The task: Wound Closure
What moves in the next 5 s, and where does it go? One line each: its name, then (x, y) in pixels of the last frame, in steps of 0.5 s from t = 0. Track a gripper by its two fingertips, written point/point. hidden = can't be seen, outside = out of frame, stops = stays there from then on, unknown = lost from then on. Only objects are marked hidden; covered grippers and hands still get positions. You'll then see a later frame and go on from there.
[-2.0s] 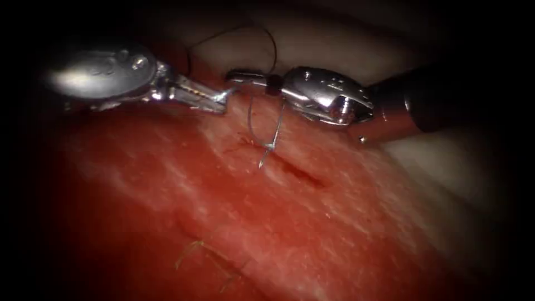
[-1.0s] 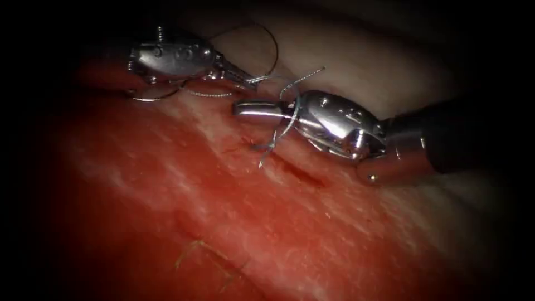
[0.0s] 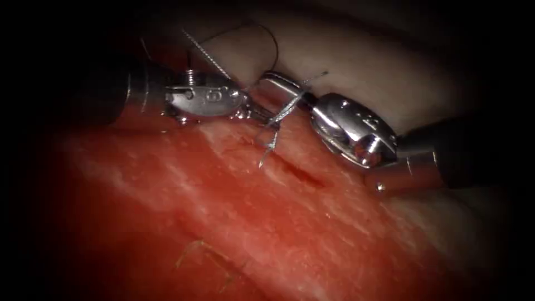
long grey suture thread: (234, 72) (235, 71) (237, 72) (234, 72) (232, 72) (231, 72) (227, 71) (222, 68) (218, 62) stops
short grey suture tail: (290, 95) (293, 103) (306, 117) (300, 115) (300, 117) (293, 113) (278, 116) (275, 119) (274, 128) (273, 150) (263, 157)
left gripper: (280, 122)/(278, 128) (281, 122)/(279, 128) (283, 119)/(281, 125) (281, 120)/(278, 126) (277, 121)/(274, 128) (272, 117)/(270, 124) (255, 94)/(252, 100) (241, 64)/(238, 70) (239, 37)/(236, 41) (240, 20)/(238, 25) (241, 12)/(239, 16)
right gripper: (264, 74)/(260, 79) (293, 73)/(282, 81) (307, 90)/(306, 82) (286, 104)/(293, 94) (284, 104)/(291, 90) (274, 101)/(279, 88) (259, 112)/(258, 111) (259, 123)/(254, 130) (265, 135)/(261, 142) (266, 155)/(262, 164) (253, 160)/(251, 169)

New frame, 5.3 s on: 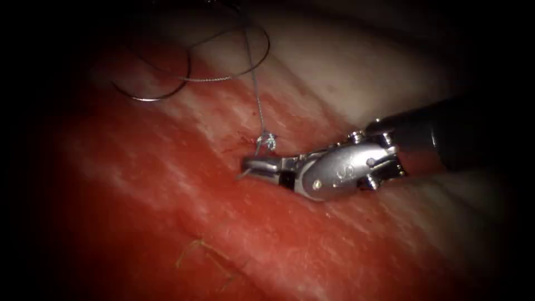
short grey suture tail: (256, 159) (258, 170) (260, 174) (258, 178) (258, 181) (263, 192) (259, 198) stops
left gripper: (242, 8)/(239, 12) (250, 2)/(247, 7) outside (264, 11)/(261, 16) (266, 12)/(263, 17) outside outside outside outside outside outside
right gripper: (243, 161)/(242, 170) (247, 176)/(246, 185) (253, 184)/(252, 193) (250, 193)/(248, 203) (250, 199)/(247, 208) (253, 210)/(252, 219) (283, 156)/(275, 207) (287, 105)/(276, 147) (273, 93)/(260, 130) (255, 92)/(242, 125) (238, 94)/(224, 125)

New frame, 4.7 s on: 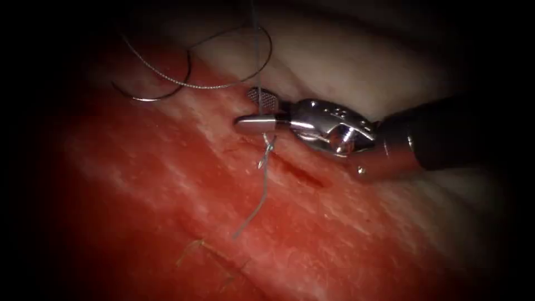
long grey suture thread: (214, 57) (213, 57) (213, 57) (214, 57) (214, 57) (221, 54) (227, 53) (239, 59) (239, 73) (221, 72) (203, 71)
right gripper: (248, 91)/(234, 123) (231, 95)/(217, 126) (225, 99)/(211, 131) (223, 103)/(209, 135) (223, 111)/(210, 144) (220, 119)/(215, 131) (233, 112)/(230, 120) (341, 95)/(336, 131) (416, 104)/(414, 139) (404, 112)/(401, 148) (391, 120)/(389, 157)

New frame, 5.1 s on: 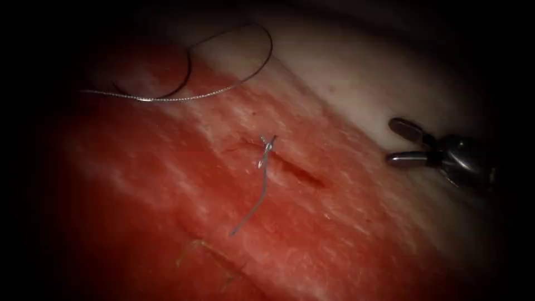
short grey suture tail: (258, 196) (258, 196) (258, 196) (258, 196) (258, 196) (250, 167) (241, 132) (238, 135) (242, 139) (246, 141) (247, 143)
left gripper: outside outside (267, 109)/(257, 215) (253, 168)/(264, 225) (249, 199)/(265, 242) (242, 171)/(251, 197) (234, 130)/(232, 136) (231, 131)/(229, 136) (235, 137)/(233, 142) (241, 141)/(239, 146) (244, 146)/(243, 151)
right gripper: (389, 122)/(386, 159) (376, 124)/(372, 161) (375, 126)/(372, 165) (373, 126)/(368, 163) (371, 125)/(366, 163) (352, 126)/(346, 167) (329, 126)/(322, 172) (279, 125)/(271, 172) (254, 116)/(247, 163) (237, 116)/(232, 165) (227, 116)/(221, 165)

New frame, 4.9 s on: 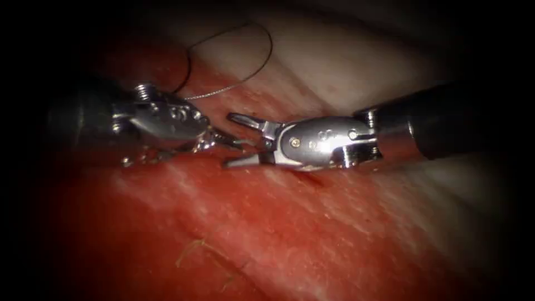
short grey suture tail: (247, 143) (247, 145) (255, 145) (241, 121) (186, 100) (133, 132) (120, 146) (116, 156) (114, 161) stops
left gripper: (244, 145)/(242, 151) (245, 147)/(243, 152) (245, 150)/(242, 155) (221, 130)/(219, 136) (164, 106)/(162, 112) (105, 129)/(104, 135) (120, 103)/(118, 111) (153, 64)/(151, 75) (173, 45)/(173, 60) (172, 57)/(178, 77) (171, 68)/(183, 94)
right gripper: (228, 116)/(222, 165) (220, 117)/(215, 165) (219, 125)/(217, 152) (246, 124)/(244, 148) (290, 115)/(284, 164) (311, 124)/(303, 172) (317, 126)/(308, 174) (319, 127)/(311, 176) (319, 129)/(311, 177) (318, 130)/(309, 178) (316, 132)/(308, 179)

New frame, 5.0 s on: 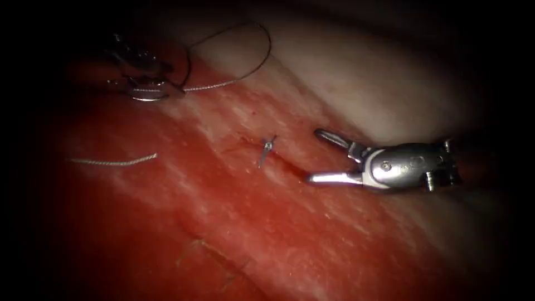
curved suture needle: (160, 86) (163, 85) (166, 83) (168, 82) (204, 70) (242, 70) (266, 84) (274, 88) (278, 91) (310, 71) (325, 97)
long grey suture thread: (197, 65) (196, 68) (194, 70) (191, 71) (225, 68) (257, 70) (276, 88) (283, 94) (270, 103) (257, 115) (245, 120)
left gripper: (171, 68)/(183, 94) (166, 82)/(173, 101) (160, 96)/(162, 107) (154, 107)/(152, 113) (192, 93)/(191, 99) (230, 90)/(231, 99) (248, 104)/(252, 113) (253, 105)/(257, 116) (240, 87)/(261, 167) (237, 115)/(238, 179) (264, 95)/(266, 148)
right gripper: (316, 132)/(308, 179) (315, 133)/(306, 180) (314, 134)/(305, 181) (314, 134)/(305, 181) (324, 102)/(307, 138) (313, 76)/(285, 100) (308, 53)/(275, 77) (296, 46)/(262, 70) (293, 47)/(280, 58) (327, 22)/(318, 34) (325, 46)/(321, 61)

